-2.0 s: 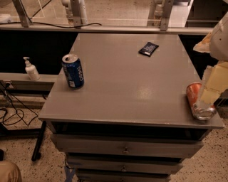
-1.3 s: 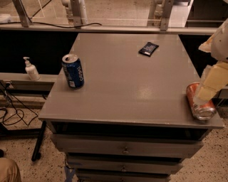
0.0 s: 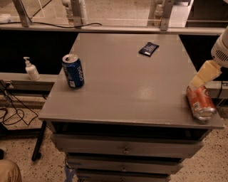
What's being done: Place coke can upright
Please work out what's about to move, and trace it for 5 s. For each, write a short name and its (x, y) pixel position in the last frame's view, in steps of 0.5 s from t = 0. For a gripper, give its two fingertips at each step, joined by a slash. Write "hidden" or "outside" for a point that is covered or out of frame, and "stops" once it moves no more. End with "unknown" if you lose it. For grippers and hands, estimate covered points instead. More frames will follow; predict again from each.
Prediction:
red coke can: (201, 101) (201, 101) (201, 101) (201, 101) (201, 101) (201, 101) (201, 101) (200, 100) (199, 97) (198, 93) (200, 80)
robot gripper: (191, 88)/(224, 63) (186, 81)/(226, 64) (186, 79)/(227, 66) (183, 86)/(227, 73) (178, 91)/(227, 78) (172, 91)/(224, 83) (167, 91)/(219, 86) (168, 93)/(215, 89) (172, 90)/(208, 85) (177, 87)/(202, 82) (180, 73)/(199, 70)

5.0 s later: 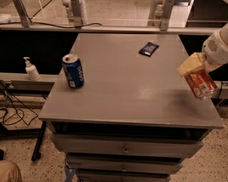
red coke can: (200, 80) (202, 70) (201, 65) (200, 62) (198, 56) (196, 52) (198, 53) (193, 52) (186, 56) (181, 59) (178, 60)
robot gripper: (180, 73)/(199, 70) (184, 59)/(201, 58) (183, 53)/(199, 53) (186, 49)/(198, 49) (186, 42)/(196, 43) (186, 38)/(196, 38) (188, 38)/(198, 37) (183, 44)/(193, 37) (177, 52)/(187, 41) (172, 59)/(182, 44) (169, 60)/(179, 45)

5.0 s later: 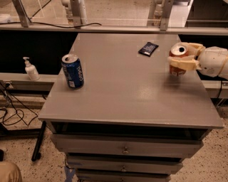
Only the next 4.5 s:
red coke can: (178, 60) (178, 59) (178, 58) (177, 59) (177, 59) (178, 59) (178, 64) stops
robot gripper: (169, 60)/(179, 45) (168, 57)/(178, 44) (168, 55)/(178, 44) (169, 54)/(179, 45) (169, 54)/(179, 45) (170, 54)/(180, 45) (171, 58)/(183, 43) (176, 61)/(191, 40) (184, 54)/(202, 32) outside

